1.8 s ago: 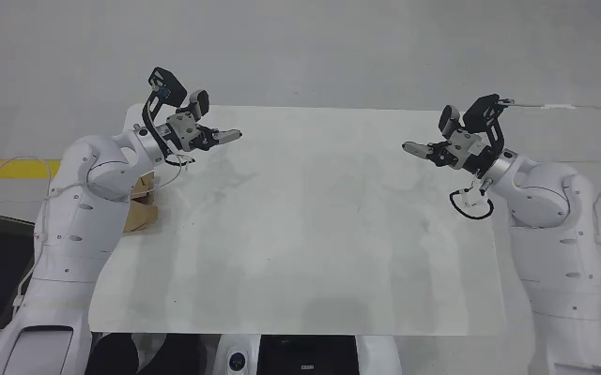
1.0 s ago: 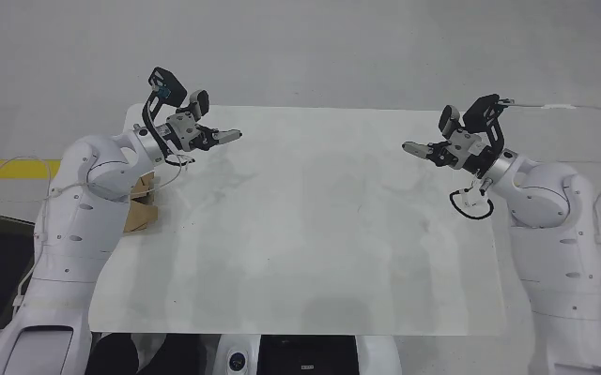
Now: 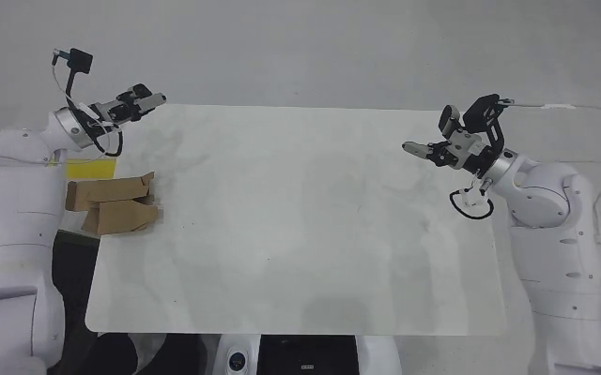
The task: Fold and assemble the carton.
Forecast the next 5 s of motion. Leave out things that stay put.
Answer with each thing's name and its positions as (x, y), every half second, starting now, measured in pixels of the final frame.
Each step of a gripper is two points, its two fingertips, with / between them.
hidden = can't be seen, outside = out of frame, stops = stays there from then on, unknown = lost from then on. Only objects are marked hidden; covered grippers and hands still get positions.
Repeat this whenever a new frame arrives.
brown cardboard carton: (116, 203) (116, 203) (116, 203) (116, 203) (116, 203) (116, 203) (118, 200) (123, 185) (153, 138) (240, 142) (269, 169)
robot's left gripper: (151, 94)/(163, 98) (136, 108)/(148, 108) (112, 120)/(121, 104) (81, 134)/(77, 109) (54, 168)/(47, 139) (58, 197)/(64, 165) (80, 203)/(82, 179) (80, 164)/(80, 164) (109, 108)/(109, 108) (209, 100)/(209, 100) (268, 129)/(268, 129)

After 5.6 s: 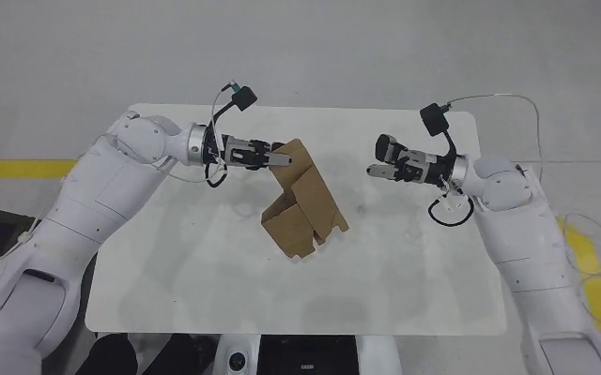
brown cardboard carton: (303, 202) (307, 216) (308, 224) (308, 221) (312, 212) (325, 158) (316, 144) (312, 146) (303, 141) (304, 161) (308, 201)
robot's left gripper: (292, 161)/(292, 161) (299, 171)/(299, 172) (300, 177)/(300, 177) (299, 178)/(299, 178) (288, 152)/(282, 164) (273, 155)/(268, 164) (283, 171)/(278, 181) (288, 174)/(286, 177) (286, 169)/(286, 169) (276, 176)/(276, 176) (280, 218)/(280, 218)
robot's right gripper: (370, 173)/(373, 145) (336, 196)/(330, 167) (313, 206)/(310, 193) (310, 209)/(310, 208) (317, 194)/(317, 193) (339, 143)/(339, 143) (333, 131)/(333, 131) (329, 132)/(329, 132) (338, 131)/(332, 126) (361, 160)/(351, 151) (363, 184)/(350, 181)

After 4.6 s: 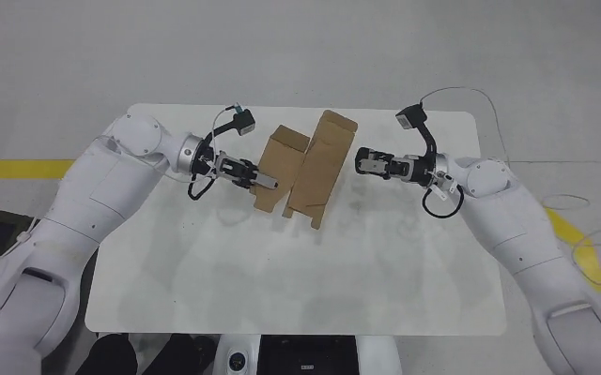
brown cardboard carton: (305, 168) (309, 209) (307, 217) (312, 204) (317, 190) (318, 171) (317, 168) (313, 170) stops
robot's left gripper: (278, 185)/(278, 185) (279, 222)/(279, 222) (278, 228)/(279, 228) (279, 229)/(279, 229) (268, 196)/(269, 193) (269, 192)/(265, 177) (270, 184)/(262, 165) (268, 172)/(260, 153) (269, 173)/(266, 154) (273, 173)/(274, 162) (277, 173)/(278, 169)
robot's right gripper: (362, 165)/(352, 159) (360, 191)/(348, 186) (348, 200)/(338, 196) (334, 199)/(334, 199) (344, 178)/(344, 178) (346, 158)/(346, 158) (342, 158)/(342, 158) (336, 160)/(336, 160) stops

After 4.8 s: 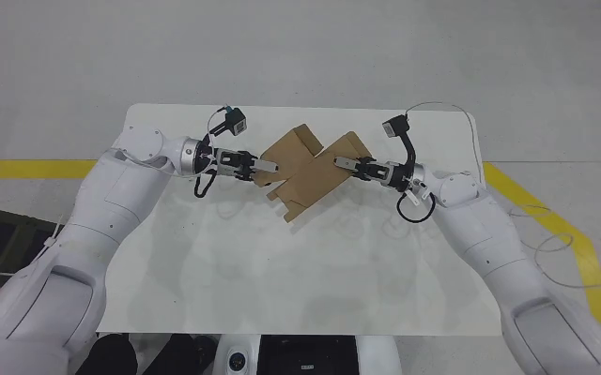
brown cardboard carton: (310, 170) (309, 168) (301, 160) (295, 167) (293, 175) (292, 184) (293, 190) (298, 190) (301, 195) (306, 187) (304, 185)
robot's left gripper: (275, 174)/(277, 167) (277, 170)/(278, 170) (276, 165)/(276, 165) (276, 178)/(276, 178) (272, 179)/(272, 179) (279, 194)/(279, 194) (280, 201)/(280, 201) (280, 202)/(280, 202) (282, 208)/(282, 208) (277, 196)/(279, 207) (273, 190)/(258, 191)
robot's right gripper: (334, 160)/(334, 160) (332, 161)/(332, 161) (355, 160)/(353, 153) (349, 173)/(346, 155) (347, 177)/(334, 156) (311, 190)/(307, 178) (313, 186)/(312, 174) (300, 192)/(297, 183) (295, 192)/(294, 191) (300, 182)/(300, 182) (298, 178)/(298, 177)

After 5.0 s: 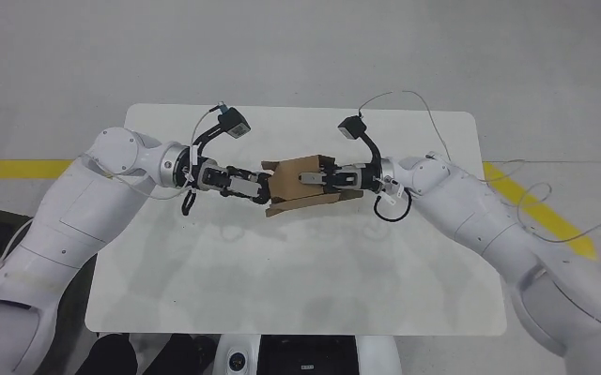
brown cardboard carton: (304, 185) (295, 184) (301, 177) (296, 189) (300, 182) (305, 172) (306, 158) (297, 157) (295, 156) (300, 158) (306, 161)
robot's left gripper: (273, 190)/(258, 191) (280, 189)/(269, 196) (276, 182)/(266, 188) (266, 170)/(258, 169) (271, 175)/(261, 173) (271, 175)/(264, 178) (278, 190)/(270, 194) (281, 194)/(273, 200) (279, 191)/(271, 196) (274, 184)/(266, 188) (248, 156)/(254, 161)
robot's right gripper: (298, 178)/(298, 177) (287, 178)/(287, 177) (295, 171)/(295, 171) (291, 186)/(291, 186) (286, 191)/(286, 191) (299, 169)/(299, 169) (304, 153)/(304, 153) (295, 152)/(295, 152) (290, 157)/(290, 157) (304, 147)/(304, 147) (313, 157)/(313, 157)

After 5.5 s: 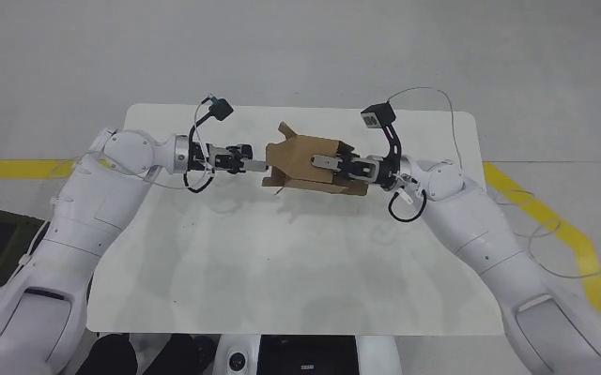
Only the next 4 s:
brown cardboard carton: (311, 163) (300, 168) (290, 173) (291, 172) (300, 163) (308, 155) (302, 160) (301, 161) (293, 168)
robot's left gripper: (252, 156)/(267, 168) (257, 161)/(268, 172) (255, 160)/(266, 169) (256, 161)/(267, 170) (245, 152)/(258, 163) (251, 166)/(266, 190) (248, 156)/(264, 174) (246, 154)/(259, 172) (251, 158)/(264, 176)
robot's right gripper: (311, 159)/(311, 159) (295, 167)/(295, 167) (288, 174)/(288, 174) (287, 174)/(286, 174) (294, 167)/(294, 167) (306, 153)/(306, 153) (294, 163)/(294, 163) (297, 160)/(297, 160) (288, 169)/(288, 169)

